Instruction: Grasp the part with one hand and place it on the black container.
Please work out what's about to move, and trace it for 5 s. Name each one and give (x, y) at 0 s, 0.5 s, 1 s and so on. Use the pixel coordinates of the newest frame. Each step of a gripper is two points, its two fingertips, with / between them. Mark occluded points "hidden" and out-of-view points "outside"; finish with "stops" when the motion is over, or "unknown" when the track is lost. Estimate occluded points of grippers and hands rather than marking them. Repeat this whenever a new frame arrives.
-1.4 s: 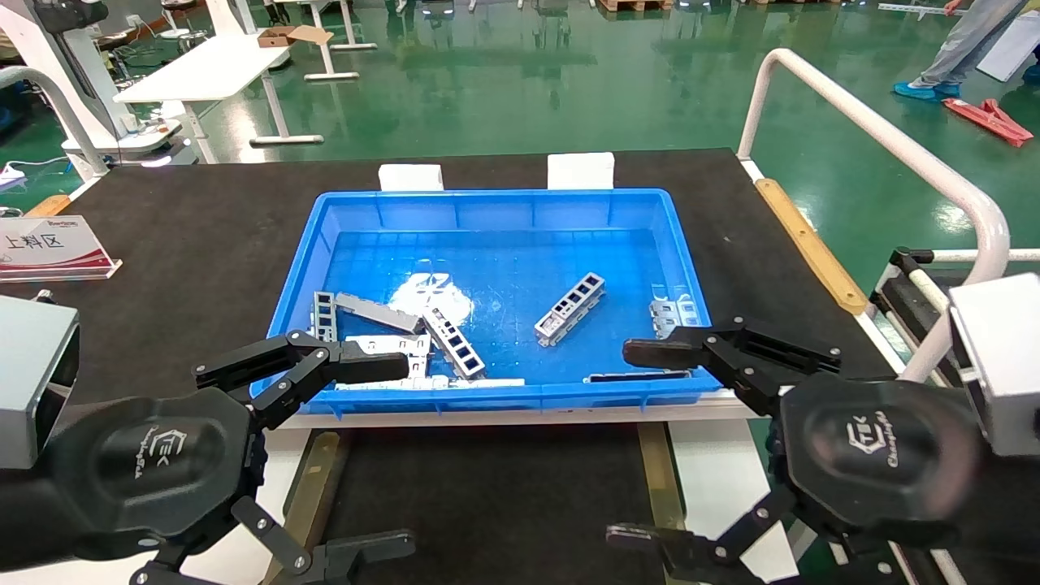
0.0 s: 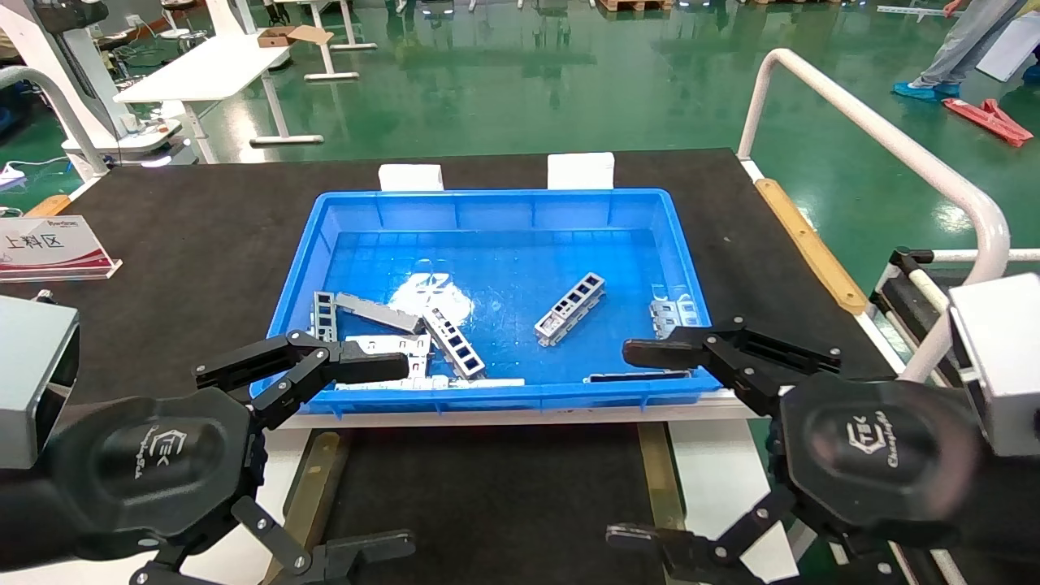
grey slotted metal part: (570, 309) (570, 309) (570, 309) (570, 309) (570, 309) (570, 309) (570, 309) (571, 308) (574, 283) (593, 266) (583, 397)
robot's left gripper: (392, 526)/(390, 383) (463, 479)/(448, 358) (544, 389)/(512, 307) (590, 333)/(552, 277) (590, 319)/(549, 275) (576, 328)/(533, 290) (572, 334)/(534, 302) (565, 334)/(541, 315) (560, 307)/(550, 299) (570, 276)/(562, 265) (535, 417)/(530, 400)
robot's right gripper: (624, 537)/(624, 351) (624, 537)/(624, 351) (624, 537)/(624, 351) (624, 537)/(624, 351) (624, 537)/(624, 351) (623, 536)/(623, 351) (614, 521)/(615, 360) (595, 479)/(597, 389) (588, 444)/(589, 418) (588, 435)/(588, 426) (588, 435)/(588, 426)

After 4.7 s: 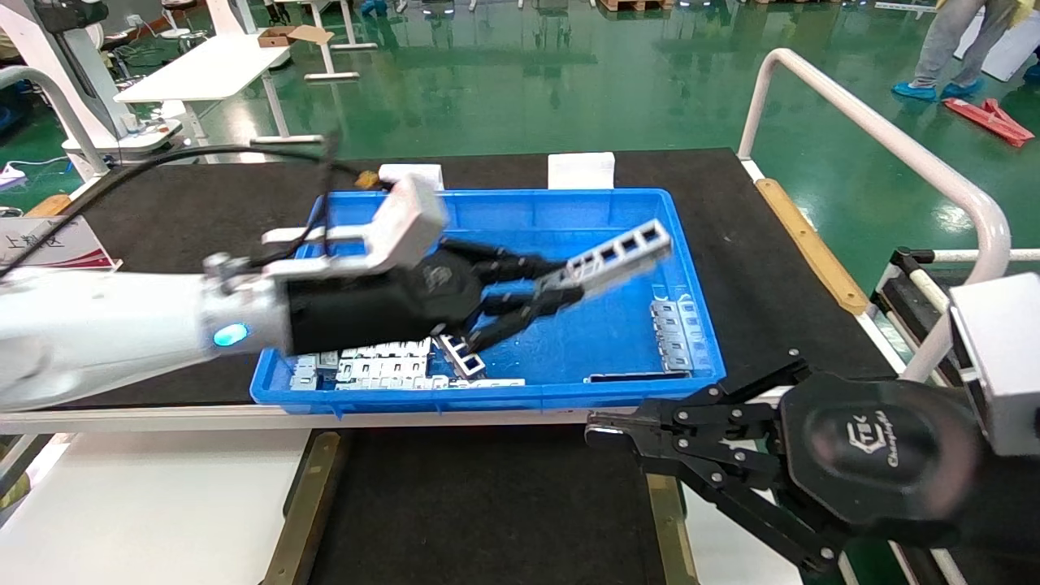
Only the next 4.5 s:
grey slotted metal part: (605, 265) (568, 486) (548, 559) (547, 527) (547, 495) (544, 474) (536, 491) (546, 496) stops
robot's left gripper: (563, 305)/(557, 291) (520, 508)/(516, 489) outside/(514, 579) (541, 547)/(531, 543) (551, 504)/(540, 504) (544, 500)/(533, 502) (537, 513)/(527, 515) (542, 510)/(527, 513) (551, 502)/(520, 502) (543, 550)/(499, 529)
robot's right gripper: (588, 435)/(588, 426) (588, 435)/(588, 426) (588, 435)/(588, 426) (588, 435)/(588, 426) (588, 435)/(588, 426) (588, 435)/(588, 426) (588, 435)/(588, 426) (588, 445)/(589, 417) (595, 481)/(598, 387) (613, 521)/(615, 360)

